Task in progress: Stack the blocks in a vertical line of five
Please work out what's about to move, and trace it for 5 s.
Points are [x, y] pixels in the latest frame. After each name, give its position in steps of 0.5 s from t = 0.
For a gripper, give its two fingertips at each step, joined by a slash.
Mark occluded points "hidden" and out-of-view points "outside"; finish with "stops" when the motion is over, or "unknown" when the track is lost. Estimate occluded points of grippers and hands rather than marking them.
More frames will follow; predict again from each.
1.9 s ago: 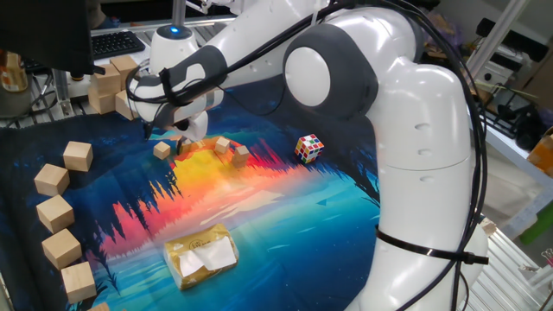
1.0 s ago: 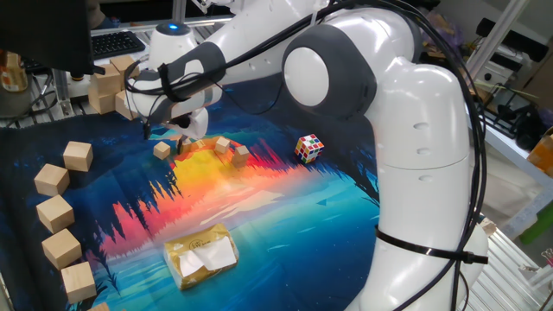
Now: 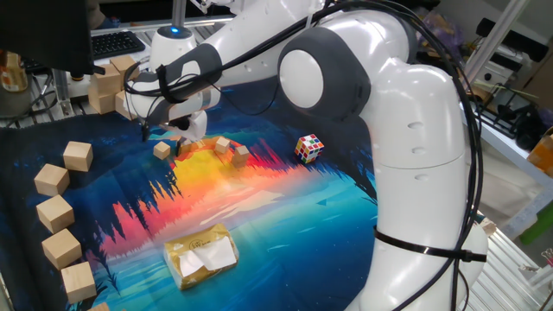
small wooden cube: [162, 150] [162, 150] [162, 150] [162, 150] [162, 151] [162, 151] [165, 149] [171, 144] [182, 136] [198, 127] [212, 120]
gripper: [176, 153]/[147, 141] [176, 156]/[147, 143] [175, 158]/[147, 145] [175, 158]/[147, 145] [175, 158]/[147, 145] [175, 158]/[147, 145] [168, 151]/[160, 147] [174, 146]/[165, 143] [188, 136]/[179, 135] [209, 124]/[201, 125] [217, 119]/[209, 120]

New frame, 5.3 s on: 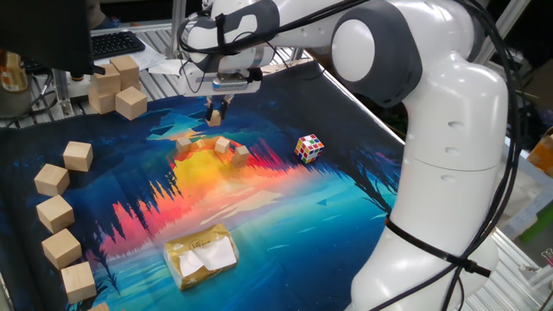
small wooden cube: [214, 118] [214, 118] [217, 121] [220, 123] [233, 129] [245, 136] [246, 139] [245, 141] stops
gripper: [219, 119]/[210, 119] [219, 118]/[211, 119] [220, 118]/[211, 119] [221, 120]/[213, 121] [240, 129]/[232, 130] [252, 137]/[244, 138] [251, 139]/[243, 141] [250, 141]/[243, 143] [249, 143]/[242, 145] stops

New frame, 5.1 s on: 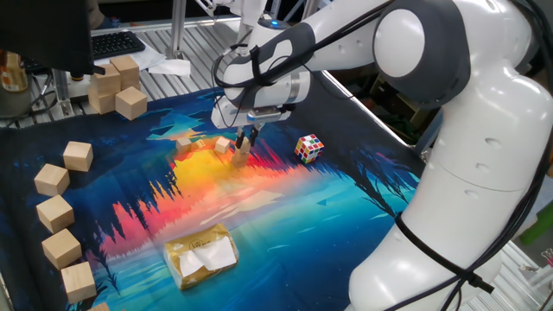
gripper: [248, 146]/[240, 147] [249, 146]/[241, 148] [249, 146]/[241, 147] [249, 146]/[242, 147] [250, 147]/[242, 148] [250, 147]/[242, 148] [250, 147]/[242, 148] [260, 145]/[231, 148] [248, 128]/[217, 130] [236, 126]/[205, 127] [230, 128]/[199, 128]

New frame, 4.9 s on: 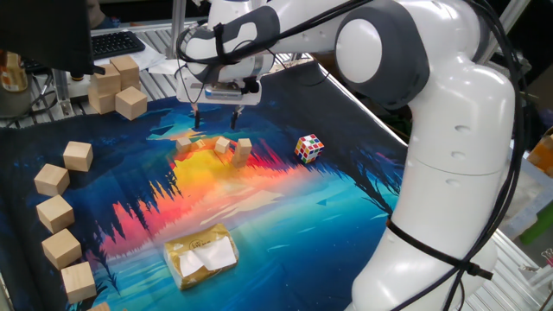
gripper: [230, 128]/[199, 128] [231, 128]/[199, 128] [229, 129]/[198, 128] [229, 129]/[198, 128] [217, 134]/[186, 134] [204, 138]/[174, 139] [201, 139]/[170, 141] [200, 139]/[170, 142] [200, 139]/[170, 142] [200, 139]/[170, 142] [183, 143]/[183, 143]

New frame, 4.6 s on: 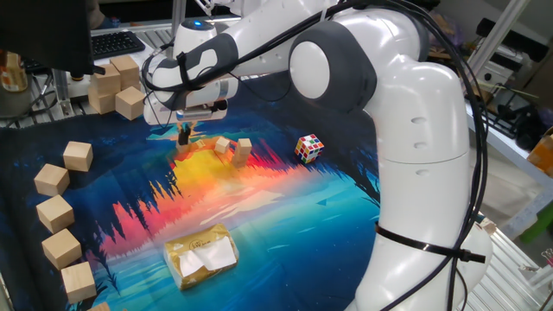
gripper: [200, 139]/[170, 142] [183, 143]/[183, 143] [186, 141]/[186, 141] [187, 140]/[187, 140] [187, 140]/[187, 140] [187, 140]/[187, 140] [200, 138]/[171, 144] [195, 142]/[166, 148] stops

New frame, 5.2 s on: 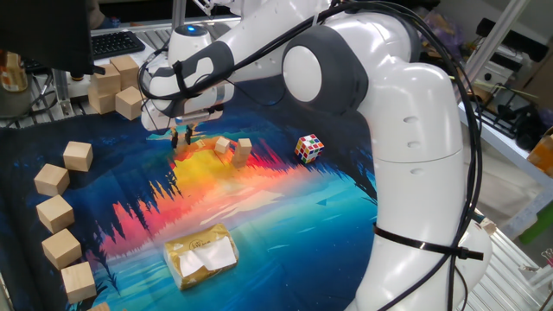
small wooden cube: [182, 145] [182, 145] [184, 142] [192, 135] [203, 125] [209, 123] [216, 121] stops
gripper: [195, 142]/[166, 148] [195, 142]/[166, 148] [187, 143]/[179, 145] [196, 131]/[187, 133] [207, 124]/[198, 125] [214, 121]/[206, 123] [222, 119]/[213, 120] stops

